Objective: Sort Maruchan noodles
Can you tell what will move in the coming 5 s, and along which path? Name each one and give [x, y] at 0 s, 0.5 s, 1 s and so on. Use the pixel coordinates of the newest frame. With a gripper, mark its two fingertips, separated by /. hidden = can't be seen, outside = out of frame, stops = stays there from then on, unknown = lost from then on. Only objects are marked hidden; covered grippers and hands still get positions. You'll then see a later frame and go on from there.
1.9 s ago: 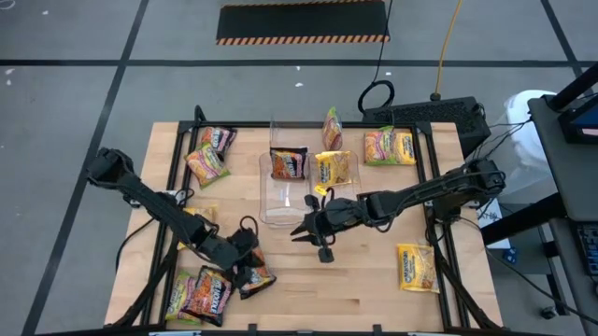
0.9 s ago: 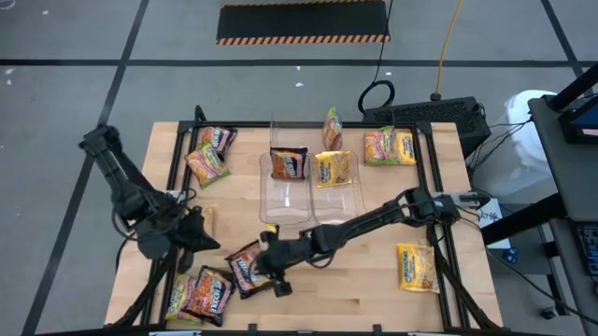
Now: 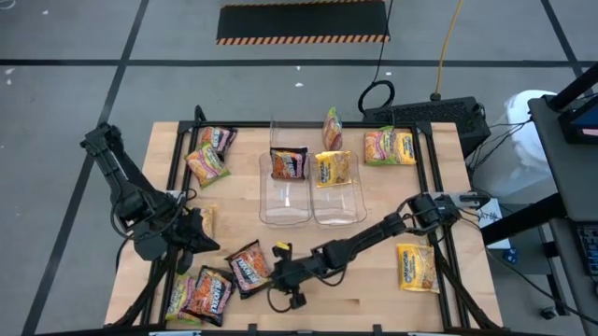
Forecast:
black and orange yakisoba packet: [249, 270] [249, 270] [249, 270] [249, 269] [248, 267] [247, 266] [245, 266] [248, 269] [255, 257] [261, 212] [272, 182]
robot's right gripper: [270, 287]/[267, 279] [276, 281]/[274, 272] [270, 279]/[268, 270] [274, 286]/[272, 277] [270, 279]/[269, 270] [269, 272]/[269, 271] [263, 271]/[263, 271] [260, 263]/[260, 263] [266, 249]/[266, 249] [272, 206]/[272, 206] [279, 173]/[279, 173]

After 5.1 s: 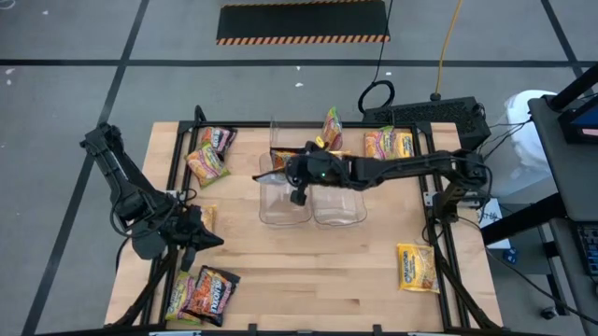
black and orange yakisoba packet: [275, 176] [279, 177] [282, 174] stops
robot's right gripper: [281, 172]/[281, 172] [287, 170]/[287, 170] [289, 164]/[289, 164] [295, 160]/[295, 160] [297, 160]/[297, 160] [296, 161]/[299, 157] [301, 147]/[304, 141] [358, 140]/[363, 135] [384, 140]/[389, 139] [396, 154]/[401, 153] [393, 166]/[397, 164]

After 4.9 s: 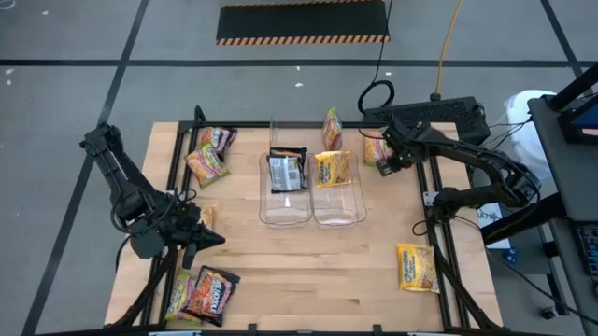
robot's right gripper: [392, 166]/[397, 164] [389, 155]/[394, 153] [390, 154]/[394, 152] [393, 165]/[397, 163] [386, 169]/[390, 167] [389, 161]/[391, 160] [385, 160]/[390, 158] stops

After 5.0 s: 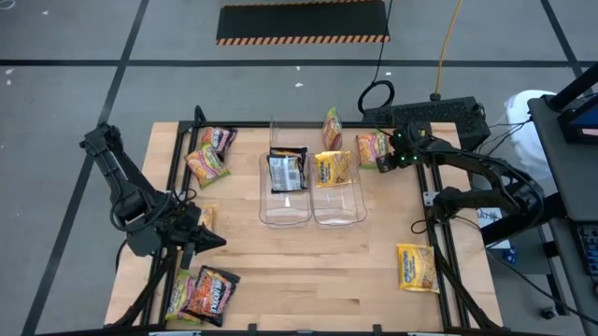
green and pink noodle packet: [373, 149] [373, 149] [378, 147] [383, 143] [388, 139] [387, 127] [360, 125] [332, 127] [320, 138] [330, 133] [327, 132]
robot's right gripper: [384, 162]/[388, 160] [384, 161]/[384, 161] [391, 155]/[391, 155] [396, 154]/[396, 154] [398, 141]/[398, 141] [397, 121]/[397, 121] [367, 115]/[367, 115] [333, 116]/[333, 116] [321, 128]/[321, 128] [331, 121]/[331, 121] [332, 122]/[332, 122]

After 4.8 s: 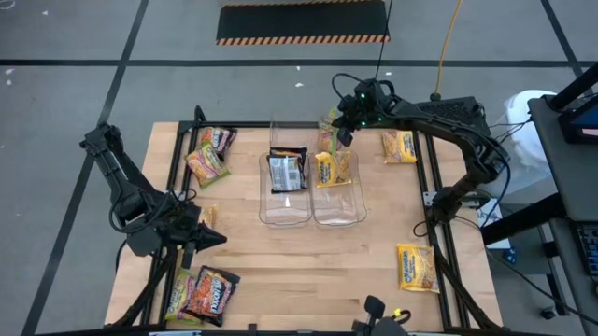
robot's left gripper: [227, 241]/[227, 241] [228, 240]/[228, 240] [230, 239]/[230, 239] [231, 237]/[231, 237] [231, 237]/[231, 237] [231, 237]/[231, 237] [231, 237]/[231, 237] [233, 233]/[233, 233] [233, 234]/[233, 234] [234, 230]/[234, 231] [249, 193]/[249, 193]
robot's right gripper: [331, 124]/[331, 124] [331, 114]/[331, 114] [331, 119]/[331, 119] [338, 120]/[338, 120] [339, 113]/[339, 113] [340, 125]/[340, 125] [341, 125]/[341, 125] [336, 120]/[336, 120] stops

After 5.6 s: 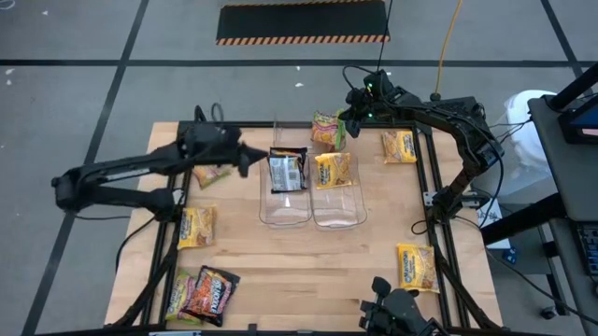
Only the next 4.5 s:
green and pink noodle packet: [328, 130] [328, 130] [328, 130] [328, 130] [329, 131] [331, 131] [333, 131] [337, 137] stops
robot's left gripper: [268, 153]/[269, 153] [310, 130]/[311, 130] [314, 131]/[315, 131] [312, 130]/[312, 130] [317, 132]/[317, 133] [319, 126]/[319, 126] [324, 115]/[324, 115] [326, 127]/[327, 127] stops

